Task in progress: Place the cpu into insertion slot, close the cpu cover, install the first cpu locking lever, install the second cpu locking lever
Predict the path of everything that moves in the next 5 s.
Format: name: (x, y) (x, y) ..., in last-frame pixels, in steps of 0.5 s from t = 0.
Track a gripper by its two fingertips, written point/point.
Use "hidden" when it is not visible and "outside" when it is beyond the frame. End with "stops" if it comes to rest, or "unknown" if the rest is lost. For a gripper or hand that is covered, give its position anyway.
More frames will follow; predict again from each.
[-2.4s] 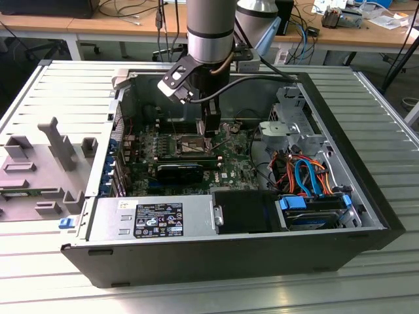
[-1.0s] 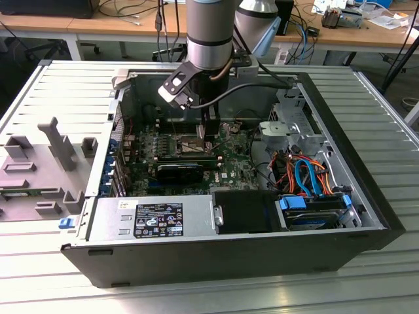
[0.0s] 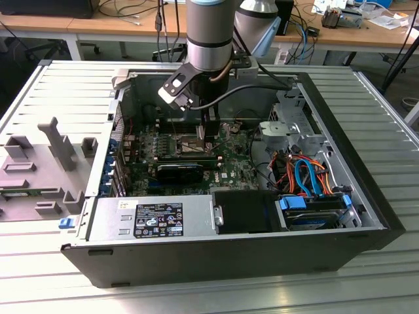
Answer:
silver CPU chip: (206, 132) (205, 132) (203, 132) (202, 132) (200, 132) (198, 132) (197, 132) (196, 132) stops
gripper: (209, 141)/(207, 127) (208, 141)/(206, 127) (206, 140)/(204, 127) (205, 140)/(202, 127) (203, 141)/(201, 127) (201, 141)/(199, 127) (200, 141)/(198, 128) (198, 141)/(196, 128) stops

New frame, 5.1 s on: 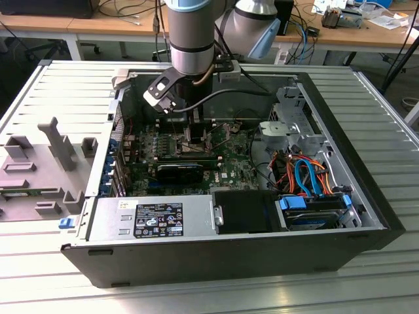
gripper: (196, 143)/(194, 130) (196, 143)/(194, 130) (196, 144)/(194, 130) (196, 145)/(194, 132) (196, 145)/(194, 132) (196, 145)/(194, 133) (193, 150)/(192, 138) stops

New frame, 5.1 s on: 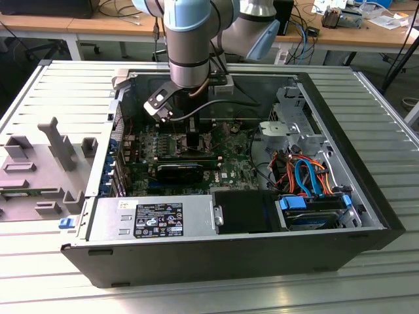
gripper: (193, 152)/(192, 140) (193, 152)/(192, 140) (194, 152)/(193, 140) (194, 153)/(192, 137) (192, 153)/(191, 138) (190, 153)/(189, 138) (190, 152)/(189, 136) (190, 151)/(189, 135) (191, 149)/(190, 133) (195, 145)/(193, 130) (195, 135)/(195, 131)

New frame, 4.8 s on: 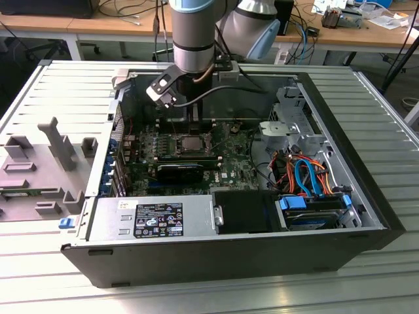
gripper: (195, 137)/(194, 132) (195, 131)/(195, 131) (195, 129)/(195, 129) (195, 127)/(195, 127) (196, 122)/(196, 122) (196, 120)/(196, 119) (196, 118)/(196, 118) (196, 118)/(196, 117) (198, 120)/(198, 120) (206, 121)/(206, 121) (213, 121)/(213, 121)

